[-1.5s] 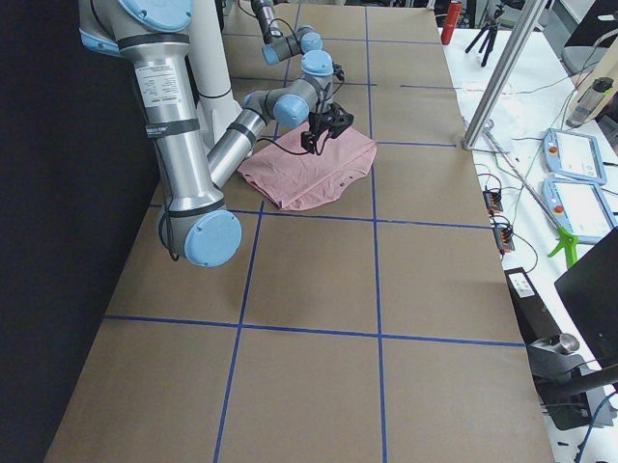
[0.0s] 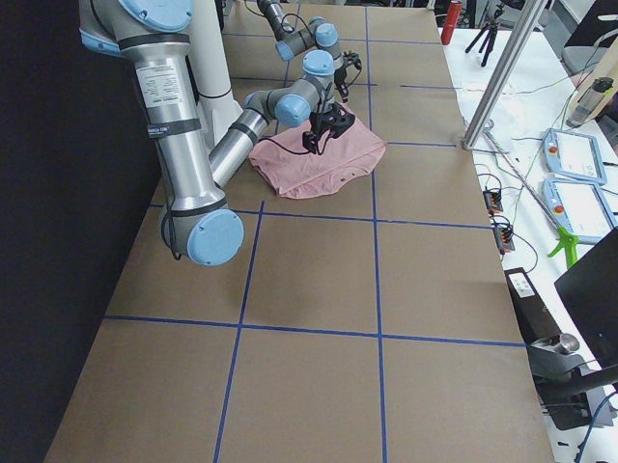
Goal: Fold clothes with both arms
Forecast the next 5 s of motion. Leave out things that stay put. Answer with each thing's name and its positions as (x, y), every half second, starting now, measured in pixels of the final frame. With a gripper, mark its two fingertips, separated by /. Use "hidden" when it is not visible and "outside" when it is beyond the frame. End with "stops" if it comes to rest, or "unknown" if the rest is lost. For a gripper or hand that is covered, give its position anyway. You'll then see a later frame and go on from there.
pink shirt: (319, 155) (334, 148) (349, 140) (356, 137) stops
robot's left gripper: (347, 102)/(347, 102) (393, 102)/(393, 102) (411, 101)/(412, 102) (395, 89)/(398, 91) (389, 84)/(391, 87) stops
robot's right gripper: (332, 137)/(315, 152) (334, 135)/(316, 151) (335, 131)/(318, 147) (330, 126)/(316, 142) (314, 128)/(305, 143) (302, 134)/(298, 147) (298, 139)/(297, 150) (296, 142)/(295, 153) (296, 148)/(295, 158) (297, 160)/(297, 171) (301, 154)/(299, 166)

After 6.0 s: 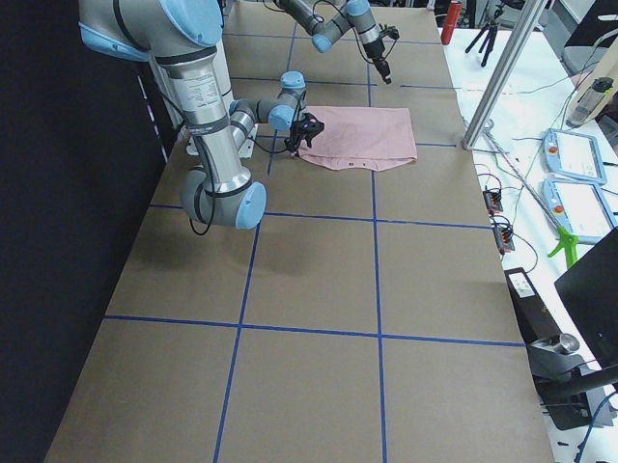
robot's left gripper: (387, 82)/(390, 84) (387, 82)/(390, 84) (387, 82)/(390, 84) (387, 82)/(390, 84) (385, 82)/(389, 84) (346, 88)/(349, 90) (315, 94)/(320, 99) (306, 100)/(311, 105) (297, 105)/(302, 111) (295, 108)/(299, 113) (297, 110)/(297, 110)

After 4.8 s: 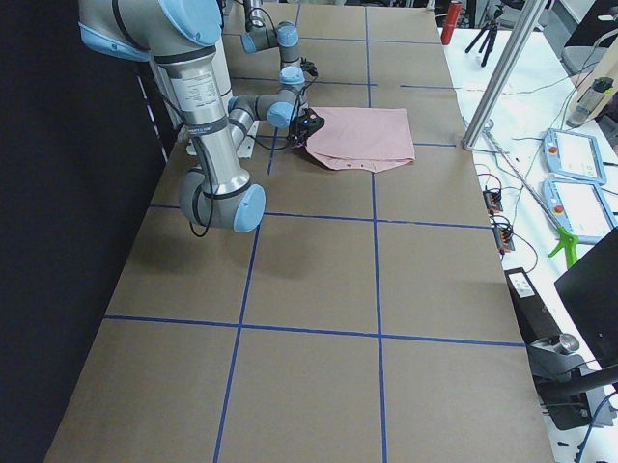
robot's left gripper: (296, 109)/(298, 112) (295, 103)/(295, 103) (296, 78)/(297, 78) (342, 80)/(342, 80) (369, 95)/(370, 95) (397, 95)/(399, 98) (392, 91)/(395, 94) (379, 86)/(379, 86) (381, 54)/(381, 54) (385, 10)/(385, 11) outside
robot's right gripper: (305, 147)/(304, 148) (305, 147)/(304, 147) (297, 133)/(296, 134) (341, 128)/(340, 129) (374, 145)/(373, 145) (406, 148)/(399, 155) (412, 138)/(397, 155) (395, 141)/(380, 159) (392, 178)/(383, 200) (385, 240)/(384, 268) (366, 269)/(369, 299)

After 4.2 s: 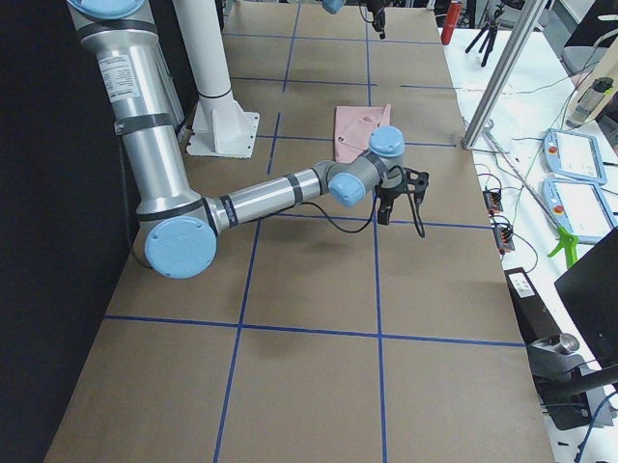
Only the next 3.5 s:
robot's left gripper: (384, 33)/(384, 33) outside outside outside stops
robot's right gripper: (392, 209)/(387, 234) (374, 259)/(376, 289) (362, 271)/(365, 302) (356, 273)/(358, 304) (354, 272)/(356, 304) (350, 275)/(351, 307) (348, 275)/(349, 307) (348, 269)/(349, 300)

